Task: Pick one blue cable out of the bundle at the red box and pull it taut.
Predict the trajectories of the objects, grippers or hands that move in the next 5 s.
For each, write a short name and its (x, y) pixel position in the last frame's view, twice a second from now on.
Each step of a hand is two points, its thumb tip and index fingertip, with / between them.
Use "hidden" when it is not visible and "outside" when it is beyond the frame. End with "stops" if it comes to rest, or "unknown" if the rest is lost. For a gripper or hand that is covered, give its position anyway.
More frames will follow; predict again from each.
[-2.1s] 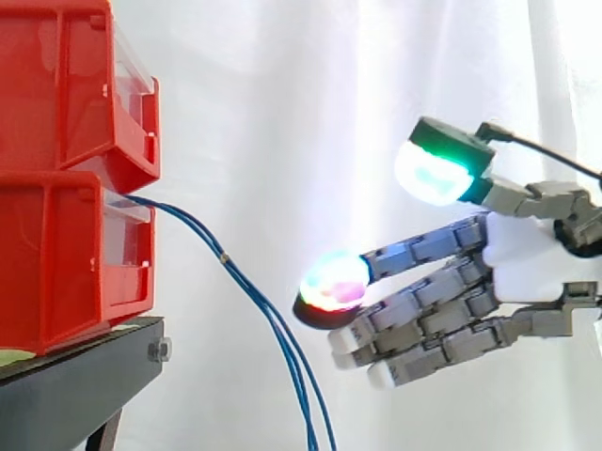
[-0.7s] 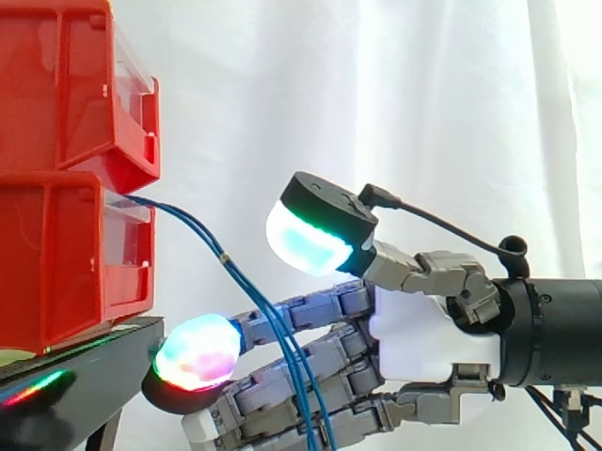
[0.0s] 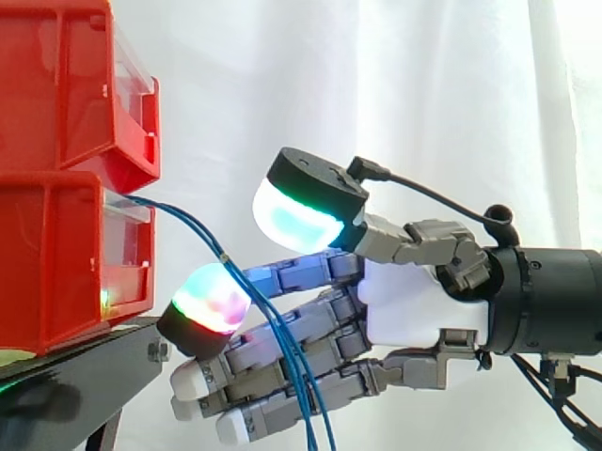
blue cable: (261, 295) (268, 293) (276, 289) (285, 283) (293, 277) (291, 280) (289, 282) (281, 286) (287, 282) (316, 265) (345, 248)
blue cable: (256, 299) (261, 297) (269, 292) (277, 285) (285, 279) (283, 281) (282, 282) (276, 287) (282, 282) (306, 261) (331, 240)
blue cable: (253, 300) (259, 299) (266, 294) (273, 287) (280, 281) (280, 283) (279, 285) (273, 290) (280, 285) (307, 266) (333, 246)
robot hand with glowing fingertips: (272, 222)/(210, 282) (260, 235)/(210, 269) (256, 235)/(211, 260) (253, 231)/(213, 252) (251, 227)/(215, 244) (260, 226)/(219, 250) (269, 224)/(223, 255) (270, 248)/(226, 264) (281, 258)/(235, 262) (311, 238)/(257, 244) (341, 218)/(279, 226)

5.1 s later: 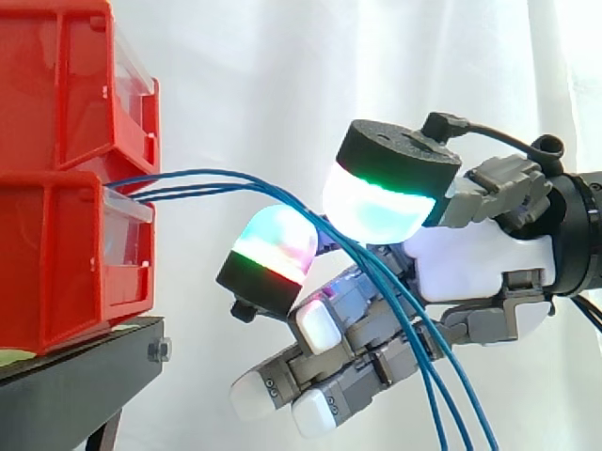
blue cable: (351, 244) (352, 246) (357, 250) (351, 253) (346, 256) (340, 261) (334, 268) (325, 263) (332, 261) (338, 259) (333, 256)
blue cable: (336, 236) (337, 237) (340, 241) (337, 246) (334, 251) (328, 256) (319, 260) (316, 256) (324, 253) (328, 250) (319, 243)
blue cable: (339, 242) (339, 243) (342, 247) (333, 244) (323, 242) (314, 244) (305, 249) (305, 249) (312, 246) (314, 247) (298, 260)
robot hand with glowing fingertips: (347, 214)/(283, 223) (327, 202)/(286, 226) (313, 208)/(291, 229) (322, 205)/(291, 235) (331, 202)/(292, 241) (325, 209)/(285, 247) (309, 223)/(272, 252) (333, 248)/(278, 248) (320, 208)/(283, 247) (311, 179)/(287, 246) (312, 193)/(287, 246)

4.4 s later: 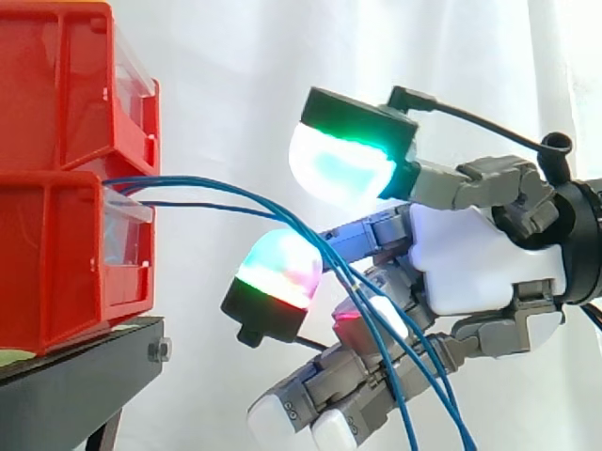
blue cable: (339, 259) (334, 256) (329, 254) (326, 251) (326, 250) (326, 248) (326, 247) (326, 247) (325, 246) (329, 246) (333, 247)
blue cable: (330, 252) (321, 244) (312, 237) (290, 239) (247, 256) (204, 272) (191, 269) (178, 266) (165, 263) stops
blue cable: (317, 244) (301, 257) (286, 270) (260, 283) (220, 294) (180, 305) (168, 305) (156, 305) (144, 305) stops
robot hand with glowing fingertips: (310, 177)/(287, 246) (312, 190)/(287, 246) (313, 204)/(287, 245) (317, 212)/(287, 245) (322, 211)/(287, 245) (328, 210)/(288, 244) (323, 206)/(288, 244) (318, 203)/(289, 244) (313, 200)/(290, 243) (318, 211)/(296, 243) (321, 224)/(301, 243)

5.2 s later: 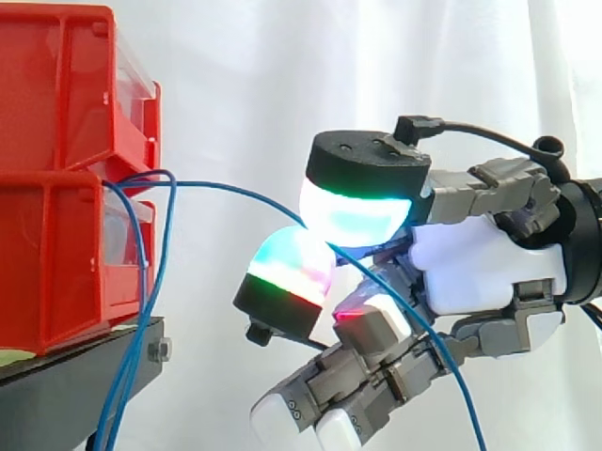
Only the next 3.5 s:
blue cable: (334, 247) (342, 256) (326, 292) (312, 319) (309, 310) stops
blue cable: (165, 263) (165, 263) (181, 271) (193, 277) (187, 273) stops
robot hand with glowing fingertips: (322, 225)/(302, 243) (326, 233)/(307, 249) (358, 322)/(334, 333) (383, 392)/(355, 398) (381, 387)/(351, 391) stops

